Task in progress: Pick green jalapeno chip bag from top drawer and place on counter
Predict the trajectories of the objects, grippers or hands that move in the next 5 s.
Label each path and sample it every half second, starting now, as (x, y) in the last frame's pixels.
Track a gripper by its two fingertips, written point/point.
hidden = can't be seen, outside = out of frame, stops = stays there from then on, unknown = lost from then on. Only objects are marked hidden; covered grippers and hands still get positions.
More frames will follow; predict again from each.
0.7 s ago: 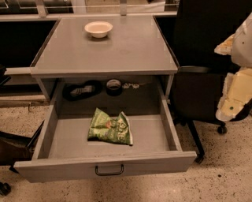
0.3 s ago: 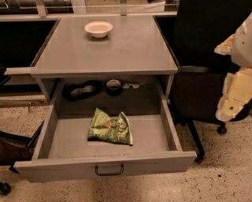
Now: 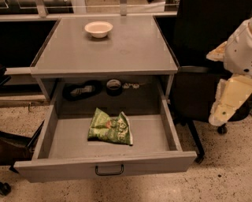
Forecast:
green jalapeno chip bag: (110, 128) (110, 128) (110, 128) (110, 128) (110, 128) (110, 128) (110, 128) (110, 128) (110, 128) (110, 128) (107, 115)
robot gripper: (214, 123)/(207, 56) (177, 137)/(174, 80) (164, 142)/(160, 90) (155, 142)/(149, 92) (135, 142)/(128, 96) (134, 142)/(128, 97) (128, 141)/(123, 97) (119, 141)/(118, 100) (111, 143)/(113, 108) (109, 133)/(110, 117) (107, 115)/(107, 107)

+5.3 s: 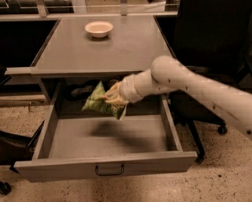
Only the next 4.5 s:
green jalapeno chip bag: (105, 102) (99, 84) (96, 74) (97, 66) (101, 55) (106, 54) (108, 54) (109, 54) stops
robot gripper: (105, 101)/(104, 96) (99, 82)/(98, 77) (95, 71)/(94, 65) (95, 62)/(94, 57) (98, 50)/(98, 45) (103, 50)/(103, 45) (106, 51)/(105, 46) (107, 52)/(106, 47) (107, 51)/(106, 47) (106, 55)/(108, 40)

